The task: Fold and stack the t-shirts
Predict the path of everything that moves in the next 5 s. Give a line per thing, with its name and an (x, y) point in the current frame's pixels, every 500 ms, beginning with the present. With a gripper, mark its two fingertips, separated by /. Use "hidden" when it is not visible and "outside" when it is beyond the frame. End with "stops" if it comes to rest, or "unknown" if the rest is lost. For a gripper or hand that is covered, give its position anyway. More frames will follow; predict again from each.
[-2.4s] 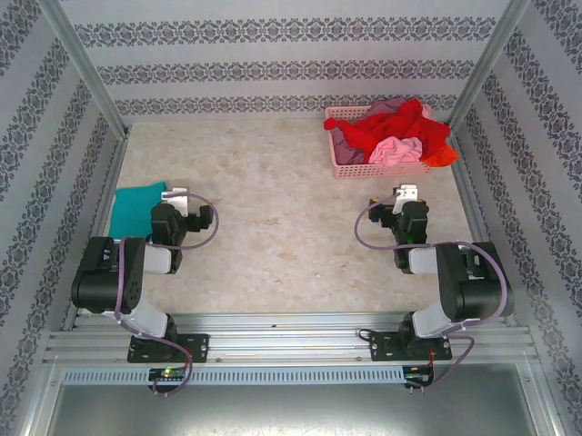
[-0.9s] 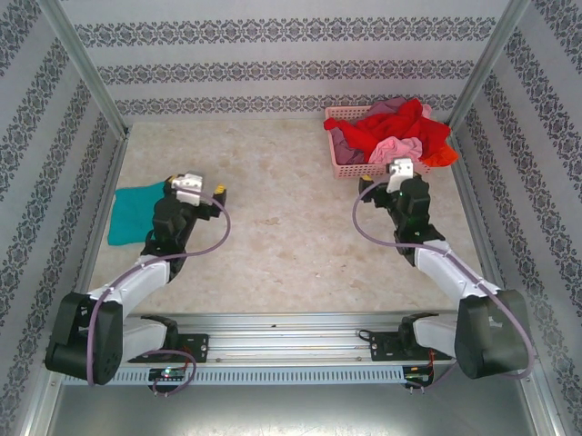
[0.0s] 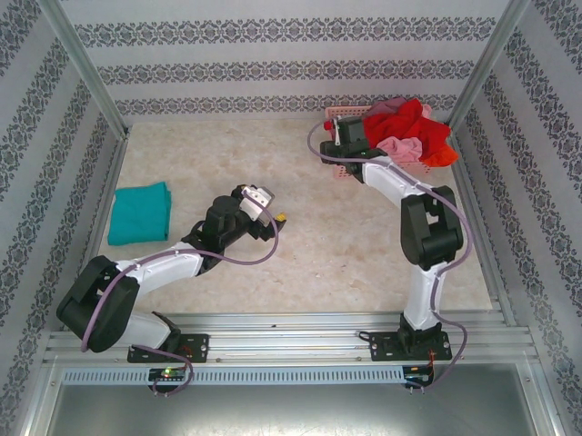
pink t-shirt: (398, 151) (403, 148) (417, 144) (414, 145) (413, 145) (415, 139) (400, 150) (385, 163) (382, 165) stops
orange t-shirt: (439, 154) (445, 153) (457, 149) (458, 149) (458, 149) (459, 147) (458, 147) (457, 147) (452, 147) (447, 147) (445, 146)
pink plastic basket: (380, 142) (386, 139) (400, 136) stops
red t-shirt: (394, 130) (400, 127) (411, 124) stops
robot's left gripper: (256, 191)/(282, 214) (256, 191)/(281, 213) (254, 194)/(280, 215) (262, 196)/(286, 219) (266, 199)/(290, 222) (266, 198)/(290, 221) (268, 196)/(292, 219) (270, 195)/(294, 218) stops
robot's right gripper: (328, 149)/(346, 147) (336, 148)/(342, 148) (353, 135)/(364, 137) (382, 126)/(403, 132) (404, 136)/(414, 138) (413, 114)/(413, 114) (416, 65)/(416, 65) (398, 95)/(425, 102) (406, 152)/(425, 162) (411, 155)/(411, 155) (414, 153)/(414, 153)

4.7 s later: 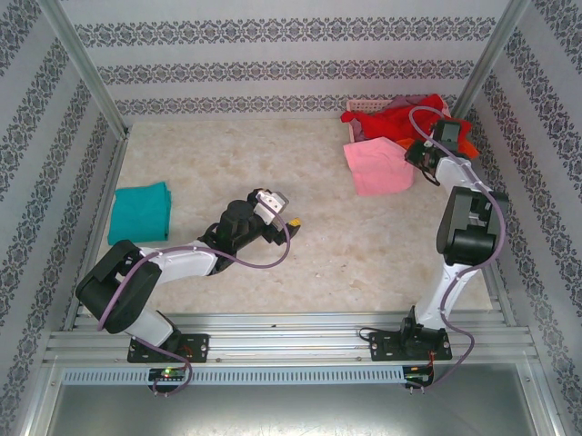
pink t-shirt: (379, 166) (382, 166) (409, 145) (397, 131) (362, 139) (294, 164) (287, 175) (290, 187) (282, 192) (279, 195) (278, 195)
orange t-shirt: (445, 147) (445, 145) (440, 123) hidden (450, 144) (426, 166) (426, 166) (425, 166) (421, 168) (424, 153) (429, 132)
robot's left gripper: (273, 195)/(297, 218) (273, 196)/(297, 219) (275, 197)/(298, 220) (283, 190)/(305, 214) (285, 178)/(310, 200) (248, 174)/(278, 188) (264, 182)/(289, 188) (273, 174)/(274, 174) (267, 182)/(268, 182) stops
robot's right gripper: (411, 153)/(415, 155) (417, 148)/(417, 148) (428, 110)/(428, 110) (418, 83)/(418, 83) (365, 90)/(365, 90) (304, 116)/(304, 116) (289, 135)/(289, 135) (330, 146)/(353, 151) (403, 166)/(420, 186) (419, 143)/(419, 143) (417, 74)/(417, 74)

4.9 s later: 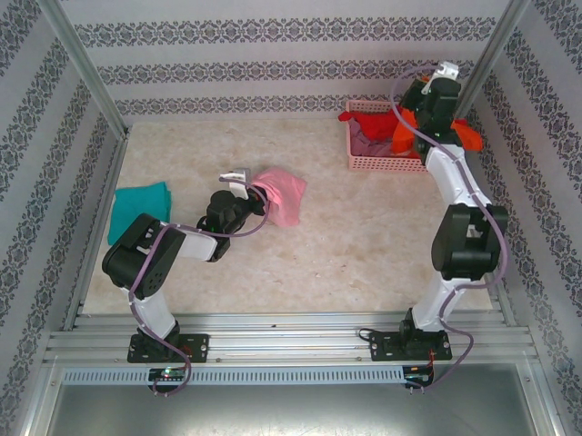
pink t-shirt: (278, 195) (277, 195) (276, 197) (276, 197) (276, 198) (276, 199) (276, 199) (274, 200) (270, 204) stops
orange t-shirt: (432, 132) (417, 135) (414, 140) (414, 136) (410, 135) (408, 135) (407, 135) (413, 136) stops
robot's left gripper: (265, 182)/(266, 182) (264, 183)/(265, 183) (263, 181)/(264, 181) (263, 181)/(264, 181) (263, 182)/(264, 182) (261, 185)/(262, 185) (252, 184)/(272, 186) (233, 191)/(260, 193) (208, 214)/(233, 202) (216, 238)/(235, 218) (246, 231)/(256, 212)
robot's right gripper: (419, 82)/(419, 82) (398, 88)/(401, 89) (387, 103)/(409, 113) (395, 116)/(417, 127) (405, 125)/(423, 139) (402, 126)/(421, 140) (397, 117)/(420, 130) (335, 149)/(361, 152) (296, 199)/(314, 202) (297, 210)/(297, 210) (293, 204)/(298, 206)

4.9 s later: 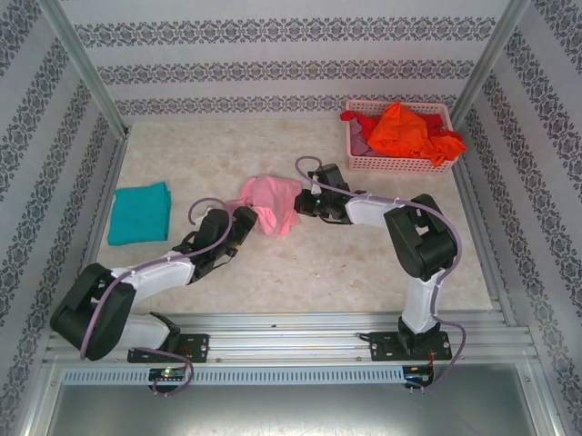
pink t-shirt: (269, 205) (270, 203) (278, 186) (285, 170) (289, 163) (272, 142) (253, 195) (249, 210) stops
robot's left gripper: (240, 236)/(253, 215) (260, 216)/(263, 206) (257, 202)/(257, 202) (229, 144)/(229, 144) (211, 131)/(211, 131) (205, 117)/(205, 117) (184, 177)/(210, 159) (182, 220)/(209, 202) (226, 228)/(257, 221) (271, 215)/(294, 233) (254, 219)/(261, 225)
robot's right gripper: (296, 205)/(296, 205) (289, 206)/(298, 208) (294, 202)/(294, 202) (326, 135)/(326, 135) (343, 115)/(343, 115) (323, 101)/(323, 101) (324, 154)/(349, 154) (320, 192)/(334, 195) (305, 192)/(312, 195) (316, 195)/(323, 197) (314, 193)/(321, 196)

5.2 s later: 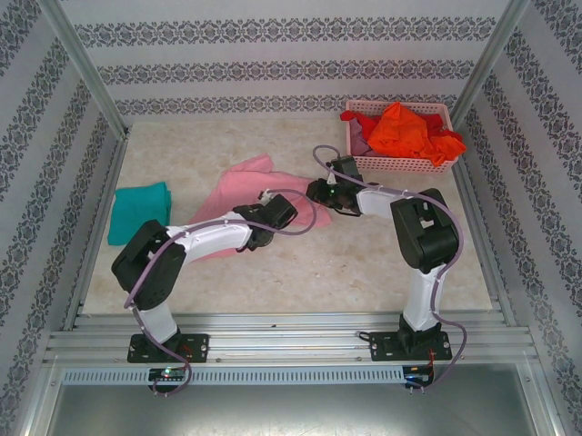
pink t-shirt: (249, 210) (249, 210) (249, 210) (249, 209) (250, 208) (252, 200) (263, 154) (277, 183) (290, 196) (332, 234) (341, 227)
robot's left gripper: (246, 219)/(248, 221) (233, 208)/(242, 213) (255, 219)/(272, 228) (252, 214)/(252, 214) (246, 208)/(246, 208) (222, 193)/(222, 193) (199, 137)/(199, 137) (202, 136)/(202, 136) (207, 166)/(207, 166) (216, 168)/(228, 173) (300, 225)/(311, 245)
robot's right gripper: (309, 193)/(315, 196) (303, 192)/(310, 195) (302, 199)/(308, 203) (301, 195)/(309, 201) (292, 176)/(302, 186) (301, 162)/(301, 162) (315, 110)/(315, 110) (332, 137)/(332, 137) (343, 166)/(343, 166) (348, 162)/(348, 162) (365, 160)/(365, 160)

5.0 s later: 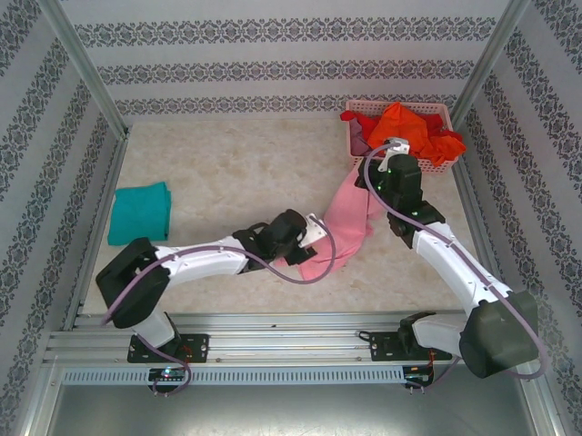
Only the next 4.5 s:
pink t-shirt: (341, 227) (342, 226) (342, 226) (341, 214) (327, 213) (310, 216) (291, 209) (275, 201) (274, 197) (273, 194)
robot's left gripper: (301, 226)/(312, 246) (317, 263)/(320, 276) (315, 270)/(315, 270) (298, 225)/(298, 225) (246, 168)/(246, 168) (222, 170)/(222, 170) (211, 190)/(211, 190) (201, 158)/(211, 159) (181, 189)/(210, 180) (193, 242)/(204, 230)
robot's right gripper: (365, 160)/(365, 160) (372, 170)/(372, 170) (372, 170)/(372, 170) (390, 156)/(390, 156) (411, 136)/(411, 136) (387, 151)/(387, 151) (348, 172)/(348, 172) (314, 136)/(330, 138) (324, 163)/(346, 166) (335, 199)/(356, 203)

